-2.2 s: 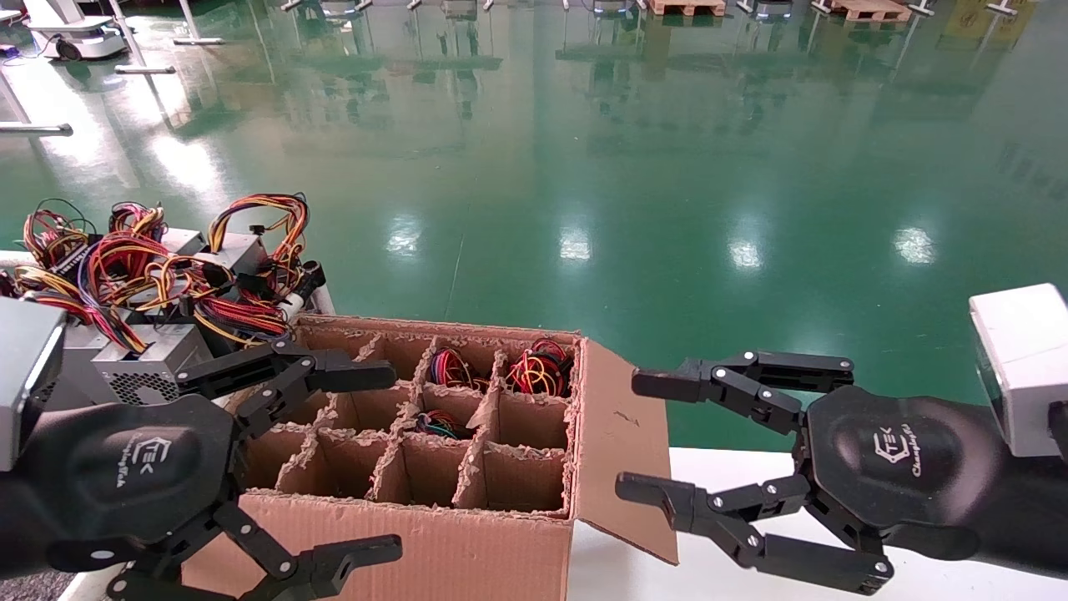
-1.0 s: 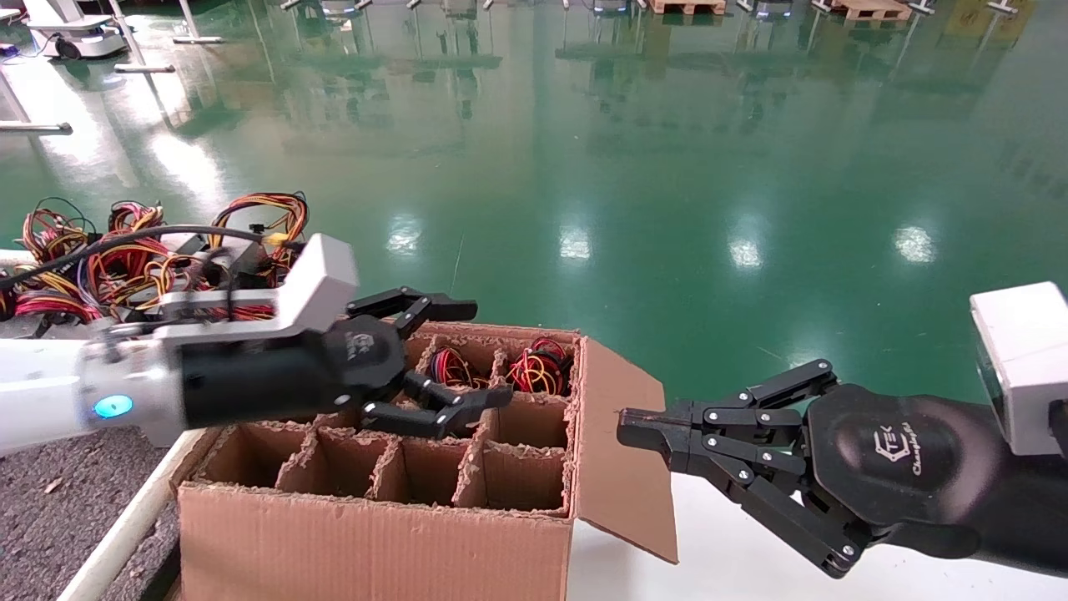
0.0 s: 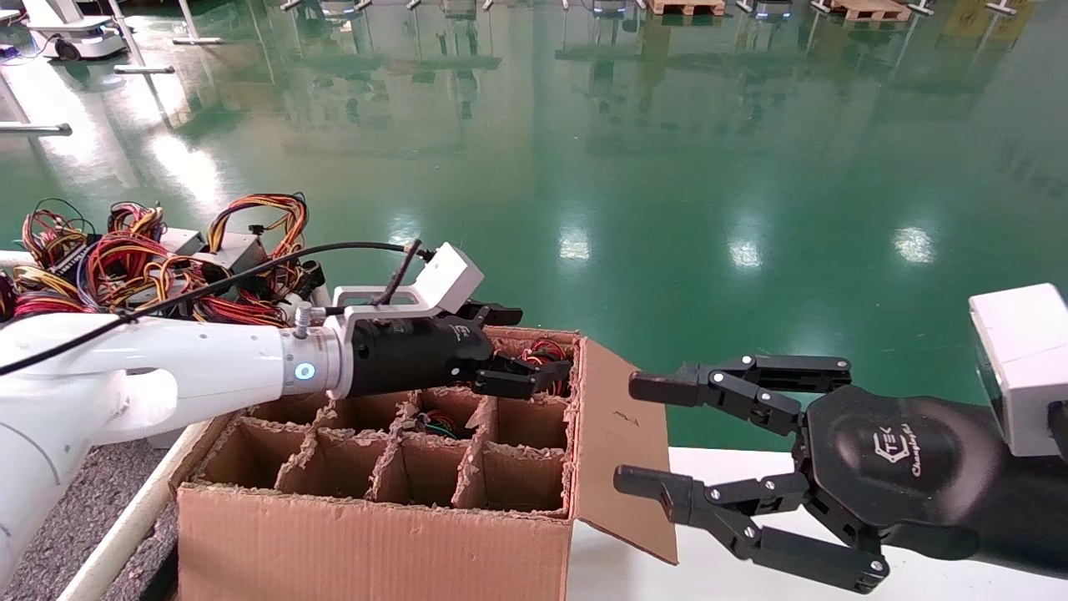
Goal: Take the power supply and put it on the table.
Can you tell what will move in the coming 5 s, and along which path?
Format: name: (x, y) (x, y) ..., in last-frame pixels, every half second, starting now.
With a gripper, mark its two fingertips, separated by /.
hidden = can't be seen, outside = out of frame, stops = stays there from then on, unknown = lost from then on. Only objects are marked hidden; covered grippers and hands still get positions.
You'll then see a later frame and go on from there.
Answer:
grey power supply with coloured cables: (536, 404) (536, 404) (536, 404) (536, 404) (536, 403) (526, 371) (501, 298) (446, 224) (272, 150) (40, 172) (25, 274)
left gripper: (521, 316)/(567, 369) (525, 324)/(567, 369) (531, 333)/(566, 369) (541, 350)/(562, 369) (552, 352)/(561, 359) (544, 286)/(550, 293) (505, 159)/(510, 166) (474, 57)/(479, 65) outside outside outside
right gripper: (631, 386)/(616, 479) (642, 375)/(625, 498) (651, 365)/(632, 515) stops

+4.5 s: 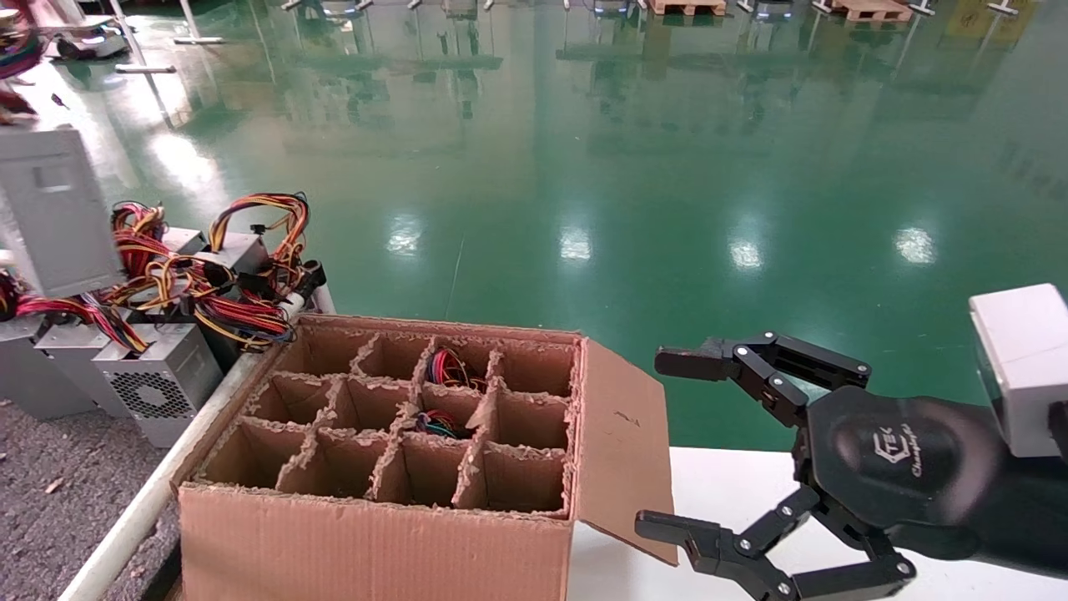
grey power supply with coloured cables: (40, 172) (25, 274) (9, 376) (16, 359) (10, 367) (31, 385) (49, 378) (50, 375) (50, 389) (52, 395) (53, 401)

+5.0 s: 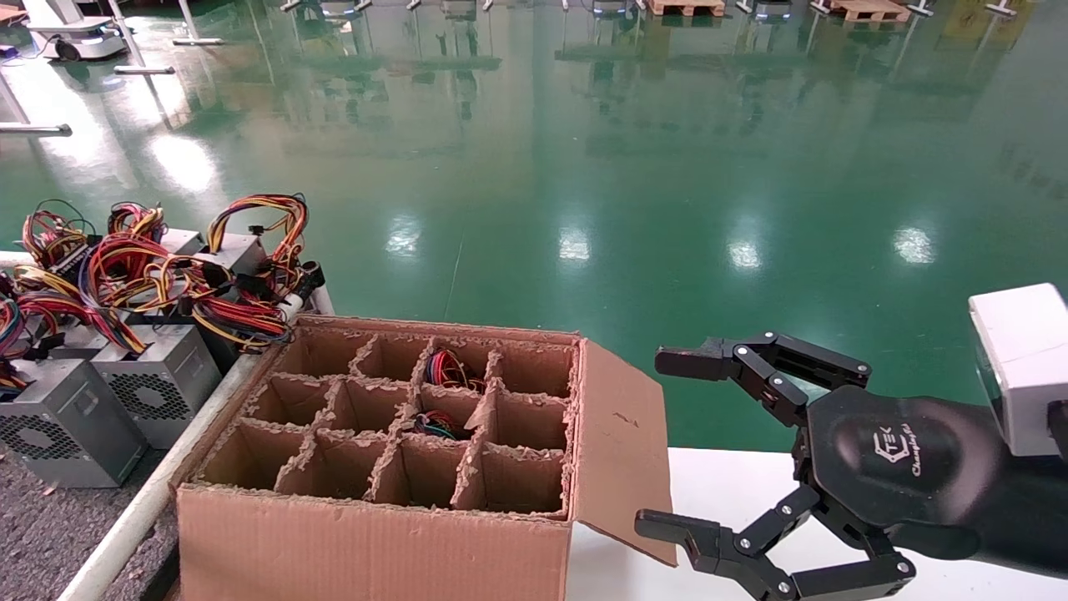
left gripper: outside outside (120, 47)/(182, 120) (212, 153)/(255, 258) (328, 286)/(347, 430) (385, 363)/(392, 533) (396, 383)/(399, 561) (392, 375)/(397, 549) stops

